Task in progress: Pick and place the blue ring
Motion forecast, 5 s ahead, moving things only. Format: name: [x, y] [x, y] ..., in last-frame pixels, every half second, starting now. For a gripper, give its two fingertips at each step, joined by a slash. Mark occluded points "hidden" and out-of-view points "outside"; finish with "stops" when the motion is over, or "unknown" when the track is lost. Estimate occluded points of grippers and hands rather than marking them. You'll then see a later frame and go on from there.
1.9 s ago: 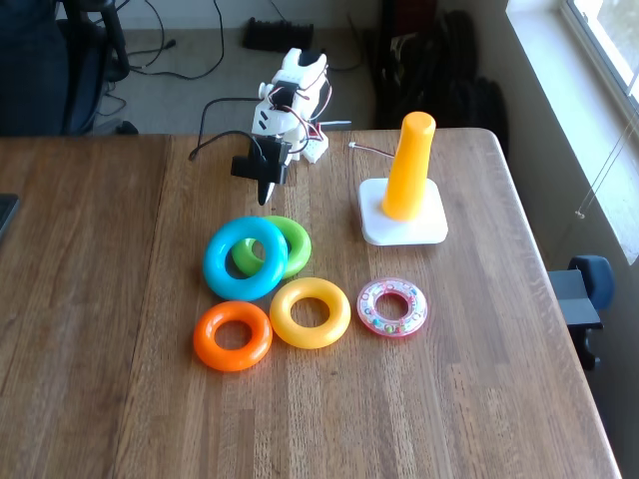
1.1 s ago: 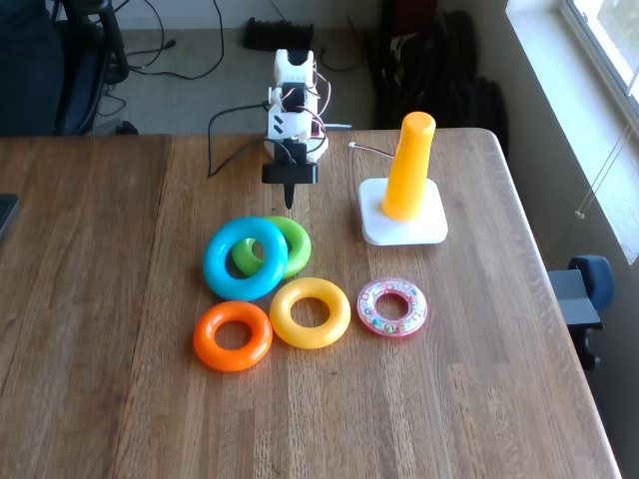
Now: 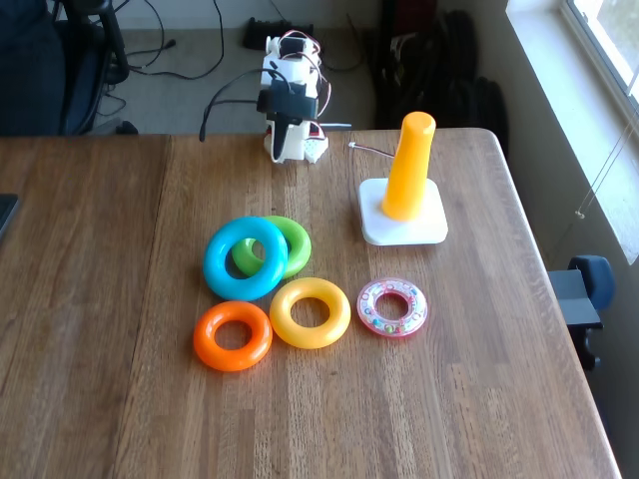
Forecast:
robot gripper: [276, 160]/[276, 162] [257, 165]/[256, 170] [256, 188]/[254, 191] [244, 197]/[246, 197] [232, 206]/[238, 203] [221, 215]/[231, 209] [225, 216]/[234, 209] [255, 221]/[259, 214] [260, 226]/[264, 215] [257, 232]/[262, 217] [247, 249]/[253, 229]

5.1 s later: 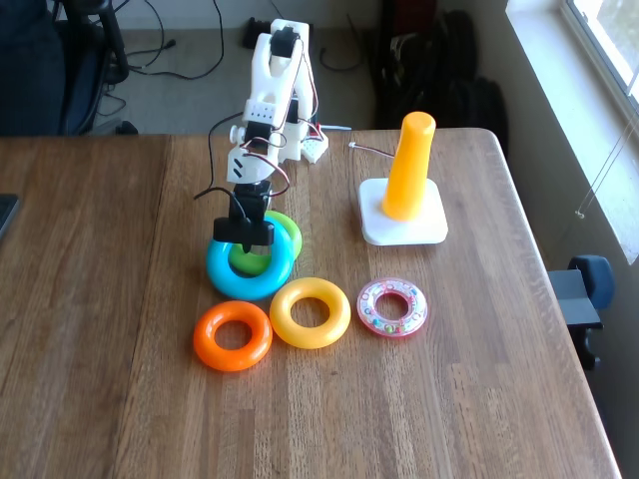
blue ring: [250, 257] [243, 238] [243, 180] [300, 119] [365, 79] [400, 100] [401, 97] [400, 111] [417, 112] [418, 137] [411, 163]
robot gripper: [246, 252]/[252, 232] [240, 232]/[246, 220] [241, 178]/[245, 183] [294, 120]/[295, 125] [356, 84]/[351, 88] [388, 102]/[379, 103] [388, 98]/[380, 99] [387, 110]/[378, 109] [404, 111]/[393, 108] [405, 116]/[387, 115] [376, 103]/[359, 106]

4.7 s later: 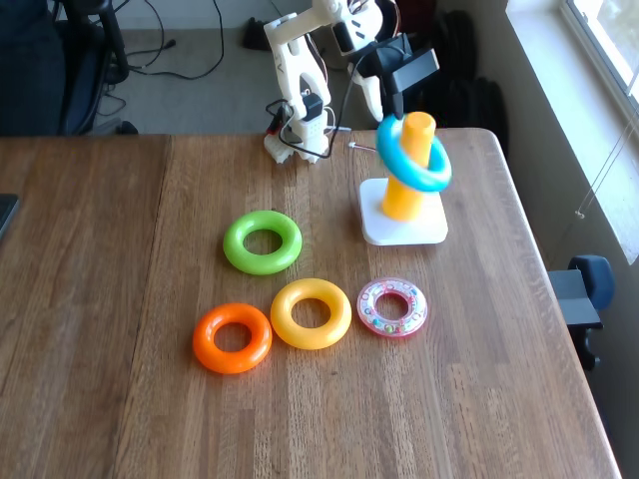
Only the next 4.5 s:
blue ring: [413, 153] [410, 171] [406, 188] [403, 202] stops
robot gripper: [400, 119]/[379, 120] [360, 92]/[346, 96] [319, 65]/[313, 73] [289, 53]/[282, 71] [286, 144]/[285, 154] [285, 201]/[288, 205] stops

